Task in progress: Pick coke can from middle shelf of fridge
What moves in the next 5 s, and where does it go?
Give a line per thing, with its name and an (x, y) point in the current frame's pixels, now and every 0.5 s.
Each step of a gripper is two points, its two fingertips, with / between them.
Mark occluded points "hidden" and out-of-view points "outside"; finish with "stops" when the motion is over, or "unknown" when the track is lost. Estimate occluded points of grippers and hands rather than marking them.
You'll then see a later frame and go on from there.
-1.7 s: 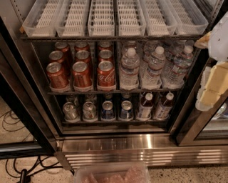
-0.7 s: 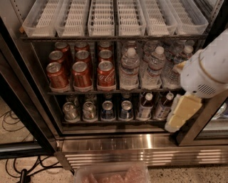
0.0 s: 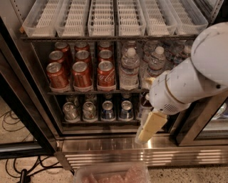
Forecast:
robot gripper with yellow fingers: (138, 143)/(146, 80) (134, 146)/(140, 82) (124, 147)/(136, 84) (113, 144)/(134, 85) (107, 134)/(136, 80) (99, 129)/(133, 80) (90, 124)/(129, 81) (81, 118)/(126, 81) (76, 113)/(126, 86) (84, 107)/(135, 84) (90, 103)/(142, 83)

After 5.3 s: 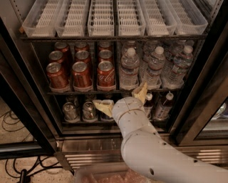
robot gripper with yellow fingers: (93, 101)/(146, 82) (95, 103)/(141, 84) (97, 103)/(134, 85) (92, 108)/(140, 85) (89, 108)/(140, 84) (92, 99)/(131, 83) (92, 94)/(125, 80) (92, 90)/(121, 77) (92, 87)/(119, 75) (94, 83)/(116, 73) (94, 80)/(116, 71)

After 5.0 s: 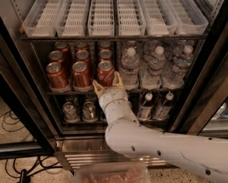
red Coca-Cola can: (106, 75) (106, 75) (106, 75) (106, 75) (106, 75) (106, 75) (106, 72) (109, 70) (117, 71) (127, 78) (131, 83)
red Coca-Cola can: (106, 63) (106, 63) (106, 63) (106, 63) (106, 63) (106, 63) (106, 63) (106, 67) (106, 74) stops
red Coca-Cola can: (105, 53) (105, 53) (105, 53) (105, 53) (105, 53) (105, 53) (105, 53) (105, 56) (105, 60) (105, 62) (105, 63)
clear water bottle: (129, 69) (129, 69) (129, 69) (129, 69) (129, 69) (129, 69) (129, 69) (131, 69) (135, 69) (135, 68) (128, 69)
robot gripper with yellow fingers: (94, 80)/(116, 71) (94, 79)/(116, 71) (94, 77)/(116, 70) (95, 76)/(116, 69) (95, 76)/(116, 69) (95, 76)/(116, 69) (94, 73)/(116, 66) (96, 70)/(118, 64) (103, 72)/(126, 65) (115, 80)/(136, 69) (120, 85)/(140, 73)

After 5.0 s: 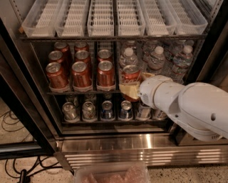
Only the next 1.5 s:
red Coca-Cola can: (131, 83) (127, 87) (118, 96) (114, 103)
robot gripper with yellow fingers: (120, 85)/(140, 73) (116, 88)/(136, 76) (108, 100)/(126, 84) (104, 108)/(121, 90)

